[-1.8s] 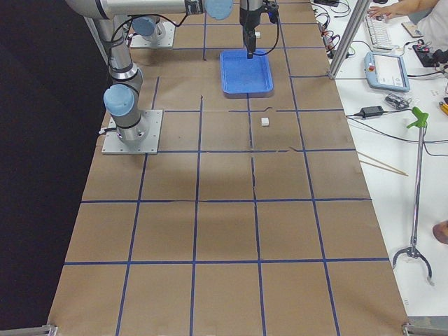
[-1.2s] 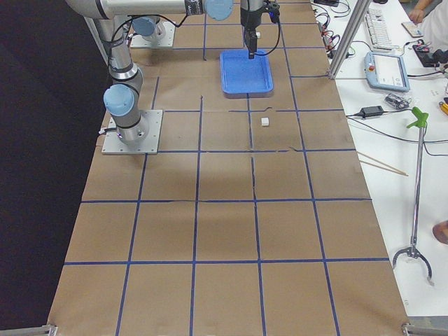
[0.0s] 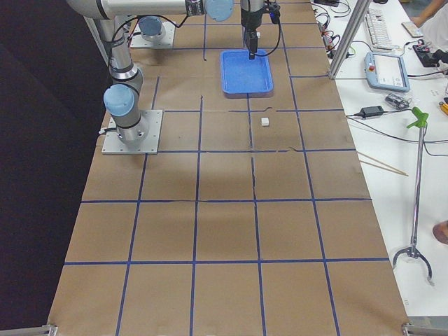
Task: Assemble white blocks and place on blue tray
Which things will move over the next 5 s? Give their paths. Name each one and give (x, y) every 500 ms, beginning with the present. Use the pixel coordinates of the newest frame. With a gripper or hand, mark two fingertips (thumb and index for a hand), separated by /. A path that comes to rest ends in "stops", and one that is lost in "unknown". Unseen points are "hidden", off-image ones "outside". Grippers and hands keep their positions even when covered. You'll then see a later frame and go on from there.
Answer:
robot's left gripper: outside outside/(247, 2) (246, 5)/(246, 13) (246, 13)/(245, 20) (253, 22)/(253, 30) (258, 28)/(258, 36) (260, 29)/(259, 37) (259, 33)/(259, 37) (260, 32)/(260, 35) (258, 35)/(255, 38) (250, 46)/(245, 48)
robot's right gripper: (249, 46)/(251, 59) (249, 46)/(251, 59) (249, 46)/(251, 59) (247, 46)/(250, 59) (245, 44)/(251, 57) (240, 46)/(256, 55) (240, 54)/(262, 56) (249, 76)/(270, 75) (258, 91)/(278, 91) (259, 104)/(279, 103) (257, 115)/(275, 113)

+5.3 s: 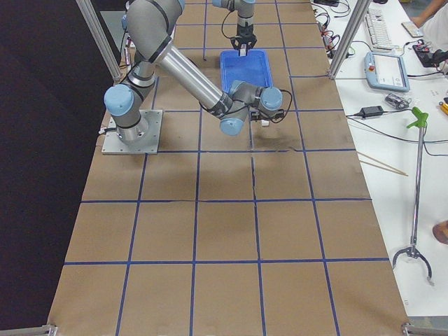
white block: (265, 122) (265, 122) (265, 122) hidden hidden hidden hidden hidden (249, 78) (247, 77) (244, 75)
white block: (243, 51) (240, 60) (239, 66) (239, 68) (240, 69) (240, 69) hidden hidden hidden hidden hidden
robot's left gripper: (246, 55)/(240, 56) (242, 66)/(236, 65) (241, 71)/(235, 71) (243, 72)/(236, 72) (249, 63)/(234, 63) (248, 34)/(232, 37) (245, 4)/(233, 12) outside/(238, 2) outside stops
robot's right gripper: (257, 120)/(275, 118) (255, 122)/(273, 121) (255, 123)/(273, 121) (256, 123)/(271, 122) (259, 124)/(268, 123) (262, 123)/(268, 122) (266, 119)/(273, 119) (259, 102)/(266, 103) (247, 84)/(254, 84) (242, 75)/(248, 75) (240, 73)/(246, 73)

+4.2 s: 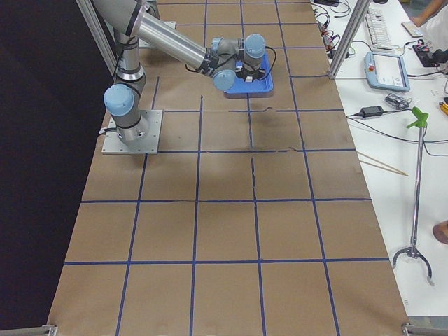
white block: (249, 78) (246, 76) (243, 74) (242, 74) stops
human hand: outside outside outside (416, 24)/(410, 23) (418, 27)/(414, 27) (442, 27)/(441, 32) (442, 30)/(439, 34) (442, 31)/(438, 35) stops
robot's right gripper: (245, 80)/(252, 81) (241, 73)/(247, 73) (240, 74)/(246, 73) (239, 75)/(245, 75) (239, 76)/(245, 76) (237, 76)/(243, 76) (237, 76)/(243, 76) (236, 75)/(243, 75) (235, 75)/(244, 75) (236, 73)/(251, 73) (236, 66)/(252, 68)

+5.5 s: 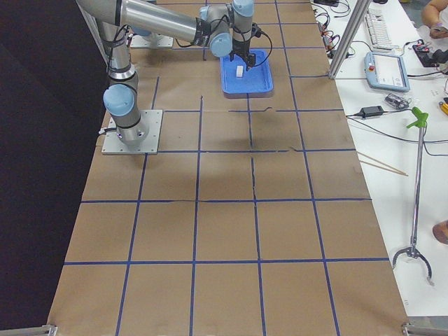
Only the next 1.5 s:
robot's right gripper: (233, 61)/(247, 70) (233, 53)/(241, 66) (237, 42)/(240, 57) (238, 43)/(239, 57)

